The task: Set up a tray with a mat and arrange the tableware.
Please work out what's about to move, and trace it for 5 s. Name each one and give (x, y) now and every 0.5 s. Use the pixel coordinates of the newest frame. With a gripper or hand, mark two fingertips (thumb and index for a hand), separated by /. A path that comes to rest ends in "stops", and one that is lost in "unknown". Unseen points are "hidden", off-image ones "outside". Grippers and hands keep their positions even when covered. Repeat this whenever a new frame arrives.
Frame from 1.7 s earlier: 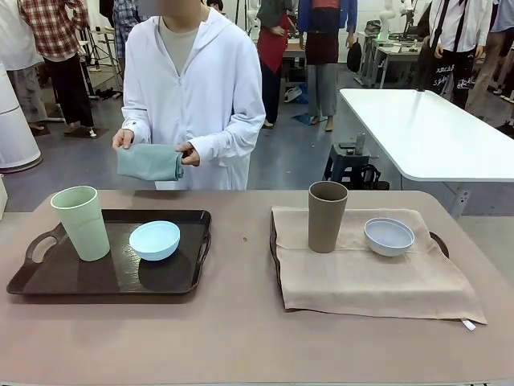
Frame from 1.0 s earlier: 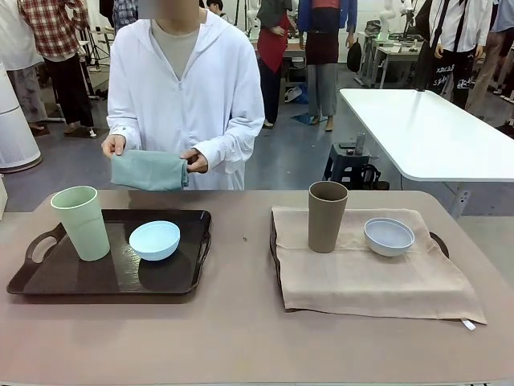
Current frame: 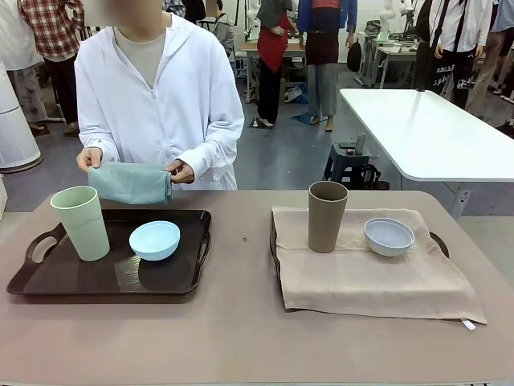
teal cloth mat: (130, 183) (140, 172) (151, 161) (163, 151) (169, 154) (171, 158) (170, 159) (169, 159) (165, 158) (159, 160) (156, 160)
hand on the left: (96, 166)/(89, 170) (107, 163)/(100, 168) (117, 160)/(112, 165) (134, 164)/(134, 170) (152, 139)/(153, 146) (162, 120)/(160, 128) (159, 122)/(155, 130) (156, 123)/(151, 130) (145, 122)/(139, 128) (123, 122)/(117, 127) (102, 119)/(96, 124)
hand on the right: (165, 169)/(169, 177) (169, 150)/(175, 159) (173, 132)/(180, 140) (173, 117)/(182, 126) (171, 117)/(178, 126) (168, 120)/(172, 129) (164, 123)/(165, 130) (165, 123)/(164, 130) (175, 123)/(176, 130) (199, 129)/(205, 136) (221, 139)/(225, 146)
robot's left gripper: outside outside outside outside outside outside outside outside outside/(27, 149) stops
robot's right gripper: outside outside outside outside outside/(505, 134) (477, 139)/(436, 119) (470, 140)/(429, 120) (445, 143)/(405, 127) (341, 146)/(304, 143) (301, 157)/(265, 159) (303, 157)/(266, 159)

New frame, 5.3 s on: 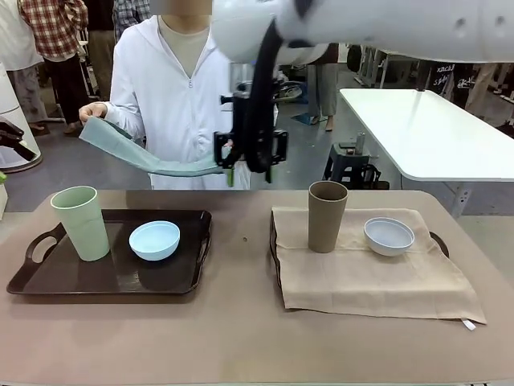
teal cloth mat: (153, 157) (145, 145) (148, 139) (154, 152) (158, 146) (166, 141) (163, 132) (162, 117) (163, 128) (166, 139) (170, 141)
hand on the left: (93, 114)/(86, 119) (98, 78)/(88, 82) (112, 65)/(102, 70) (128, 80)/(122, 84) (139, 92)/(135, 99) (139, 109)/(135, 115) (133, 75)/(134, 84) (128, 36)/(133, 46) (137, 66)/(135, 75) (144, 89)/(140, 97) (145, 90)/(143, 99)
hand on the right: (226, 145)/(226, 154) (226, 160)/(222, 167) (215, 161)/(211, 168) (177, 141)/(182, 148) (175, 121)/(176, 129) (178, 112)/(176, 120) (181, 113)/(177, 121) (182, 112)/(177, 120) (181, 112)/(176, 120) (180, 112)/(175, 120) (177, 112)/(173, 119)
robot's left gripper: (4, 181)/(34, 159) outside/(25, 165) (3, 191)/(33, 173) (2, 191)/(32, 173) (11, 189)/(36, 173) (29, 202)/(51, 188) (46, 202)/(61, 189) (52, 210)/(70, 194) (52, 210)/(70, 194) (53, 228)/(72, 209) (63, 239)/(81, 221)
robot's right gripper: (268, 182)/(232, 185) (229, 191)/(193, 194) (226, 198)/(191, 201) (217, 207)/(182, 208) (201, 226)/(168, 224) (199, 234)/(167, 232) (198, 236)/(166, 234) (198, 236)/(166, 235) (198, 236)/(167, 235) (198, 238)/(166, 237) (194, 240)/(163, 238)

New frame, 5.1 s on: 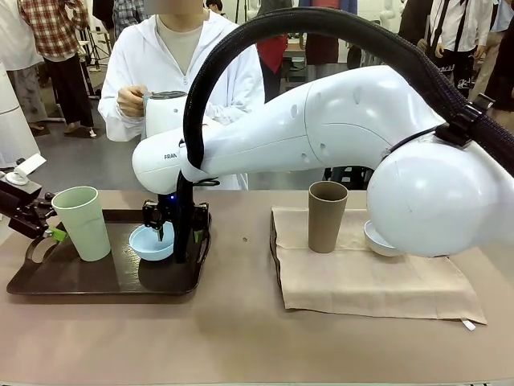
light green cup: (84, 223) (86, 223) (88, 222) (90, 221) (92, 220) (93, 218) (89, 213) (77, 197) (61, 174) (45, 151) (35, 137)
light blue bowl: (154, 240) (154, 240) (154, 240) (154, 240) (154, 240) (151, 239) (148, 235) (144, 226) (138, 206) (133, 186) (129, 174)
teal cloth mat: (170, 141) (173, 143) (169, 144) (165, 144) (160, 139) (157, 129) (159, 134) (159, 145) (151, 150) (143, 156) (135, 174)
hand on the left: (145, 90)/(144, 99) (149, 99)/(147, 107) (142, 99)/(137, 106) (135, 100)/(128, 106) (131, 90)/(123, 96) (135, 76)/(128, 81) (138, 83)/(133, 89) (127, 97)/(125, 104) (103, 100)/(99, 106) (79, 102)/(74, 108) (57, 123)/(51, 129)
hand on the right: (177, 112)/(173, 119) (174, 110)/(170, 117) (182, 111)/(178, 118) (190, 111)/(186, 119) (186, 102)/(182, 108) (168, 85)/(162, 89) (166, 86)/(160, 91) (179, 97)/(176, 104) (188, 107)/(186, 114) (197, 116)/(196, 124) (200, 137)/(202, 146)
robot's left gripper: (65, 238)/(83, 220) (72, 243)/(90, 224) (80, 245)/(99, 224) (87, 242)/(105, 221) (97, 239)/(108, 224) (99, 238)/(110, 224) (103, 233)/(107, 227) (67, 204)/(85, 185) (37, 166)/(61, 144) stops
robot's right gripper: (194, 240)/(162, 239) (193, 240)/(161, 238) (193, 240)/(161, 239) (192, 240)/(160, 238) (179, 242)/(171, 241) (175, 241)/(173, 241) (173, 239)/(171, 239) (171, 217)/(168, 217) (168, 177)/(166, 177) stops

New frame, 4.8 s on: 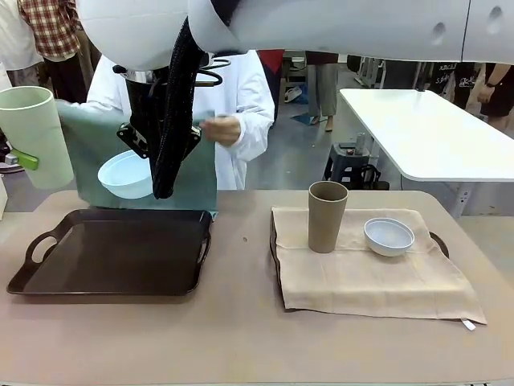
light green cup: (35, 137) (35, 137) (35, 137) (35, 137) (35, 137) (36, 139) (47, 158) (72, 198) (79, 207) (79, 207) (87, 212)
light blue bowl: (129, 174) (129, 174) (129, 174) (129, 174) (129, 174) (130, 175) (137, 189) (143, 224) (143, 230) (146, 235) (149, 238)
teal cloth mat: (138, 159) (130, 196) (122, 232) (116, 261) stops
hand on the left: (64, 104)/(59, 109) (45, 151)/(40, 160) (26, 199)/(21, 212) (26, 230)/(20, 244) (88, 200)/(77, 204) (93, 191)/(83, 196) outside outside outside outside outside
hand on the right: (202, 122)/(202, 130) (197, 159)/(202, 170) (193, 196)/(203, 210) (192, 222)/(205, 236) (209, 203)/(216, 211) (220, 192)/(224, 202) outside outside outside outside outside
robot's left gripper: (39, 165)/(62, 144) (39, 165)/(62, 144) (39, 165)/(62, 144) (38, 165)/(61, 144) (38, 165)/(61, 144) (38, 165)/(61, 144) (52, 190)/(75, 169) (74, 222)/(94, 202) (83, 231)/(102, 211) (82, 229)/(101, 208) (90, 235)/(108, 214)
robot's right gripper: (167, 176)/(165, 176) (167, 176)/(165, 176) (167, 176)/(165, 176) (167, 176)/(165, 176) (167, 176)/(165, 176) (167, 176)/(165, 176) (175, 193)/(173, 193) (170, 229)/(168, 229) (171, 236)/(169, 236) (171, 240)/(169, 240) (174, 244)/(172, 244)

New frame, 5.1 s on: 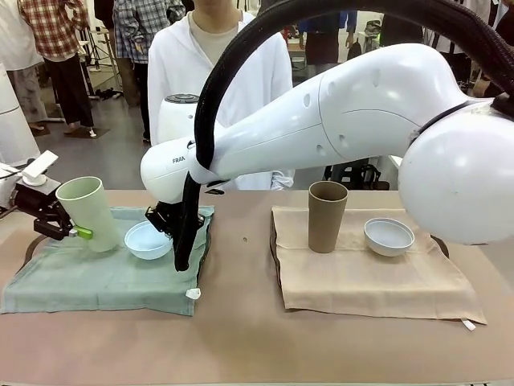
robot's left gripper: (92, 236)/(110, 216) (96, 240)/(115, 220) (96, 242)/(115, 220) (84, 242)/(104, 221) (51, 235)/(74, 212) (56, 204)/(56, 184) (73, 182)/(56, 170) (83, 179)/(54, 169) stops
robot's right gripper: (174, 245)/(173, 244) (178, 246)/(169, 244) (189, 246)/(158, 240) (190, 237)/(163, 233) (210, 221)/(170, 217) (228, 204)/(185, 202) (255, 188)/(210, 188) (262, 187)/(218, 187) (259, 183)/(214, 183) stops

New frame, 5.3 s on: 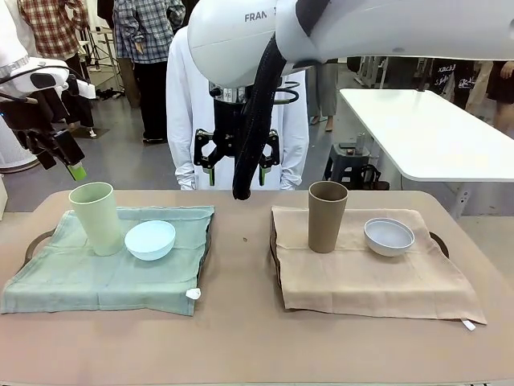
robot's left gripper: (79, 178)/(53, 167) (69, 184)/(36, 179) (72, 177)/(34, 174) (73, 178)/(35, 175) (50, 162)/(28, 177) (1, 146)/outside outside outside outside outside outside
robot's right gripper: (259, 184)/(214, 183) (293, 170)/(248, 167) (403, 174)/(354, 164) (405, 175)/(356, 165) (458, 180)/(419, 150) (512, 199)/(476, 162) outside outside outside outside outside

